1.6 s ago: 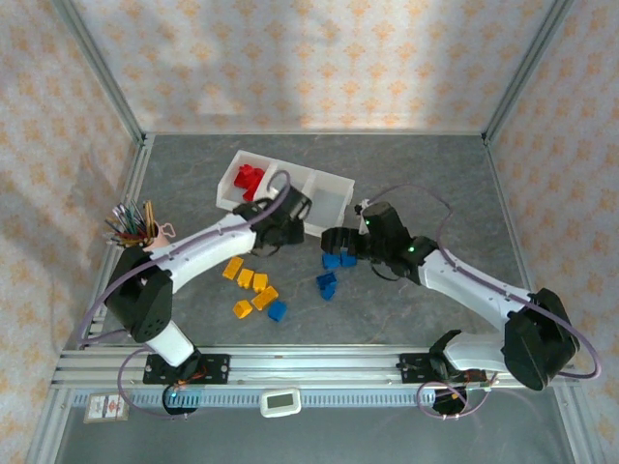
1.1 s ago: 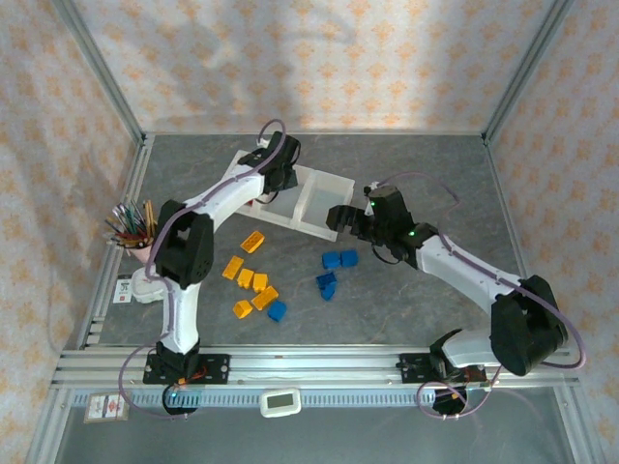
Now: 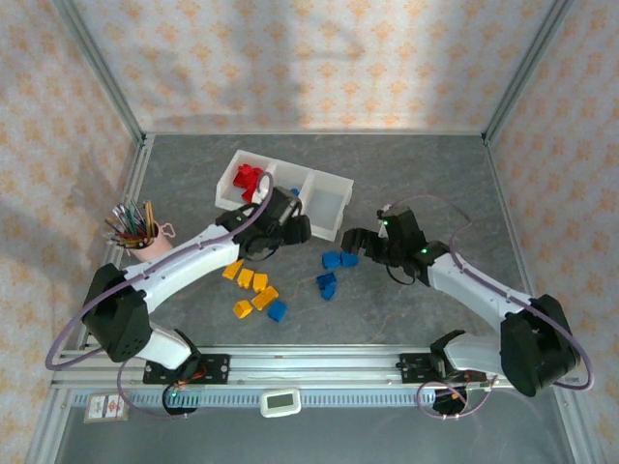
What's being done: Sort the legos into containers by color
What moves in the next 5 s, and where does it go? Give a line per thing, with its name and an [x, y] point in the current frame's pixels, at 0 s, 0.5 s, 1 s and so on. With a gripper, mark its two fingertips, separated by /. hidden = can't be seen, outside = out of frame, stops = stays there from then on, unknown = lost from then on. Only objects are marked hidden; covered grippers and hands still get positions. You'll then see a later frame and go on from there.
small blue lego brick: [328, 291] hidden hidden hidden hidden hidden hidden hidden [288, 184] stops
robot's left gripper: [278, 230]/[303, 226] [301, 273]/[329, 275] [314, 288]/[339, 292] [322, 290]/[340, 292] [328, 294]/[337, 295] [320, 284]/[328, 285] [277, 186]/[285, 185] [271, 183]/[289, 182] [293, 228]/[313, 230] [316, 268]/[339, 275] [322, 271]/[337, 277]
robot's right gripper: [346, 241]/[374, 249] [365, 255]/[391, 267] [368, 258]/[394, 271] [368, 258]/[393, 271] [368, 258]/[394, 271] [361, 244]/[386, 253] [341, 227]/[366, 234] [339, 217]/[365, 225] [361, 237]/[387, 247] [368, 244]/[393, 256] [367, 245]/[392, 257]

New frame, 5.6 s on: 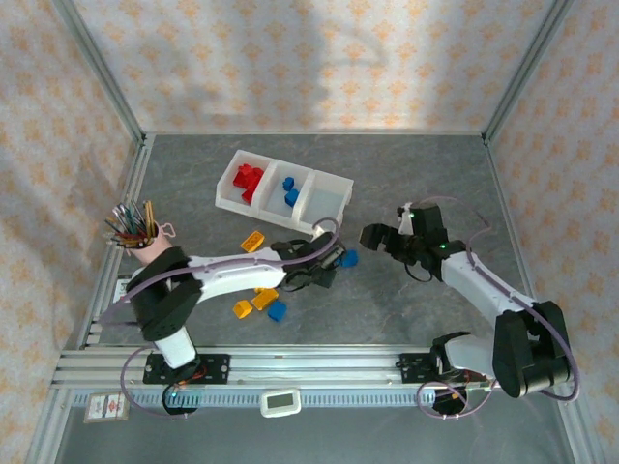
blue square lego brick: hidden hidden [331, 260] [331, 260] [331, 260] hidden hidden hidden [309, 233] hidden hidden
robot's left gripper: [318, 266]/[327, 269] [273, 183]/[283, 182] [271, 181]/[286, 179] [273, 196]/[292, 196] [300, 241]/[319, 250] [317, 249]/[335, 262] [323, 250]/[337, 261] [324, 255]/[331, 260] [303, 229]/[313, 233] [282, 177]/[292, 176] [271, 183]/[289, 181]
robot's right gripper: [363, 238]/[389, 248] [337, 221]/[363, 229] [335, 214]/[361, 222] [351, 220]/[377, 231] [360, 245]/[386, 255] [361, 245]/[386, 255] [361, 245]/[386, 255] [361, 244]/[386, 254] [356, 228]/[383, 236] [340, 214]/[366, 222] [341, 212]/[368, 220]

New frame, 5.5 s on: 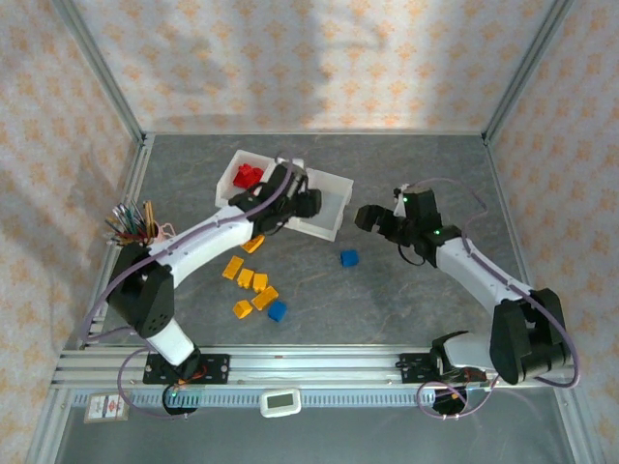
blue square lego brick: [349, 258] hidden hidden hidden hidden hidden hidden hidden [282, 197] stops
robot's left gripper: [291, 195]/[313, 196] [324, 245]/[345, 254] [338, 247]/[358, 258] [343, 248]/[359, 257] [346, 249]/[357, 256] [328, 226]/[342, 231] [277, 173]/[290, 172] [272, 175]/[292, 174] [261, 184]/[286, 181] [262, 265]/[287, 263] [264, 305]/[288, 303]
robot's right gripper: [360, 217]/[386, 227] [379, 237]/[405, 250] [382, 236]/[407, 249] [381, 236]/[407, 249] [381, 236]/[407, 248] [373, 224]/[399, 235] [343, 221]/[370, 228] [343, 218]/[370, 225] [338, 223]/[366, 228] [320, 265]/[349, 263] [325, 276]/[354, 275]

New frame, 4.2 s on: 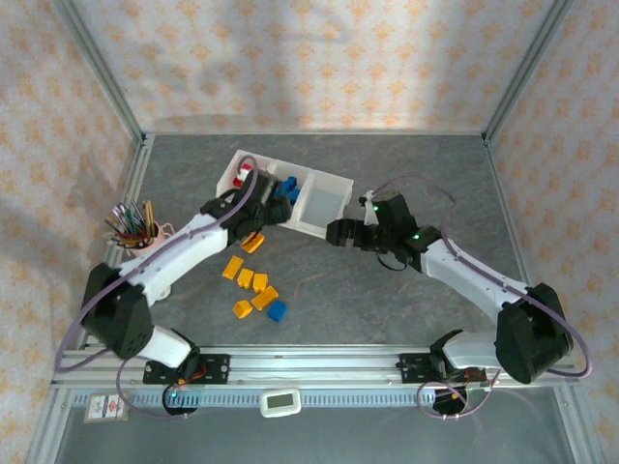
blue square lego brick: [277, 310] [277, 310] [277, 310] hidden hidden hidden hidden [296, 184] stops
robot's left gripper: [256, 209]/[282, 205] [259, 293]/[283, 290] [266, 308]/[289, 307] [275, 309]/[289, 309] [287, 286]/[297, 286] [272, 192]/[281, 190] [275, 175]/[293, 173] [249, 182]/[275, 178] [214, 237]/[248, 226] [200, 260]/[233, 243] [199, 265]/[231, 247]
robot's right gripper: [330, 233]/[357, 236] [324, 277]/[353, 275] [326, 276]/[355, 274] [327, 276]/[356, 274] [327, 270]/[357, 268] [327, 224]/[357, 227] [324, 225]/[355, 227] [301, 238]/[333, 233] [274, 288]/[304, 272] [260, 305]/[288, 286] [258, 304]/[282, 286]

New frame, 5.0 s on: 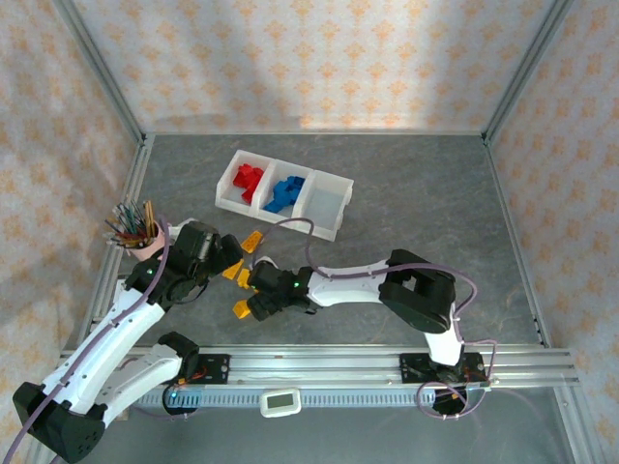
robot's left gripper: [199, 265]/[231, 247] [199, 265]/[232, 247] [212, 247]/[245, 232] [234, 222]/[265, 208] [230, 216]/[262, 201] [207, 226]/[239, 209] [186, 250]/[217, 229] [181, 251]/[212, 229] [182, 252]/[214, 229] [185, 250]/[217, 228] [213, 232]/[243, 214]
robot's right gripper: [257, 305]/[282, 286] [263, 298]/[279, 286] [295, 243]/[314, 237] [319, 188]/[339, 185] [314, 182]/[340, 177] [277, 220]/[306, 211] [256, 249]/[285, 237] [238, 248]/[266, 234] [245, 246]/[265, 235] [254, 244]/[272, 234] [304, 195]/[326, 192]

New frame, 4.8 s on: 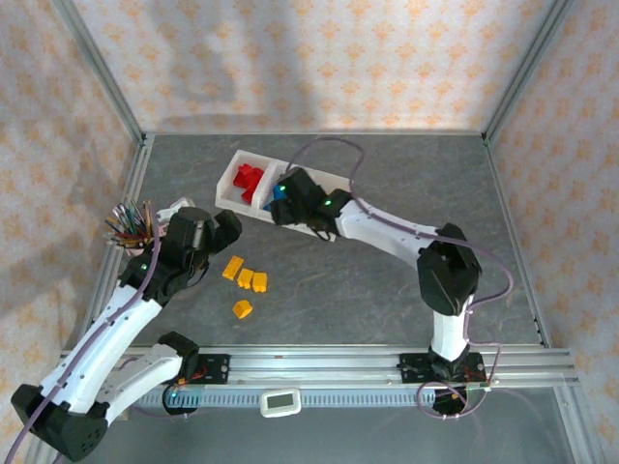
small yellow lego brick: [260, 282] [260, 282] [260, 282] [260, 282] [260, 282] hidden hidden hidden [292, 214] hidden hidden
robot's left gripper: [199, 240]/[230, 220] [227, 224]/[256, 206] [226, 217]/[256, 200] [199, 234]/[229, 214] [186, 253]/[216, 230] [187, 255]/[217, 232] [187, 255]/[217, 232] [194, 250]/[224, 229] [211, 236]/[240, 216] [218, 225]/[247, 206] [206, 226]/[236, 206]
robot's right gripper: [278, 211]/[300, 205] [317, 190]/[341, 188] [309, 187]/[337, 183] [275, 234]/[303, 225] [252, 283]/[278, 268] [257, 288]/[280, 275] [257, 282]/[275, 273] [275, 263]/[284, 259] [303, 211]/[312, 210] [309, 187]/[325, 186] [299, 191]/[320, 189]

